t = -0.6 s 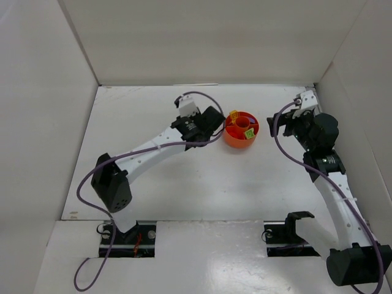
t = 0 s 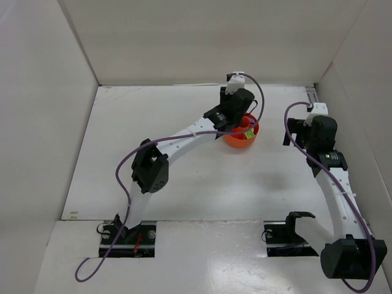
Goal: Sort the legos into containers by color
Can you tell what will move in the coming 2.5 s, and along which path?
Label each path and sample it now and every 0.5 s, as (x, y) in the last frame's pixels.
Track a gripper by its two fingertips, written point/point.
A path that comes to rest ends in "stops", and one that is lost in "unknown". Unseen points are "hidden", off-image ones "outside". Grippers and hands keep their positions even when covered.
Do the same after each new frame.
robot's left gripper: (227, 100)/(233, 100) (240, 103)/(246, 103) (239, 112)/(245, 112) (236, 118)/(246, 120) (230, 100)/(255, 101) (156, 141)/(178, 130)

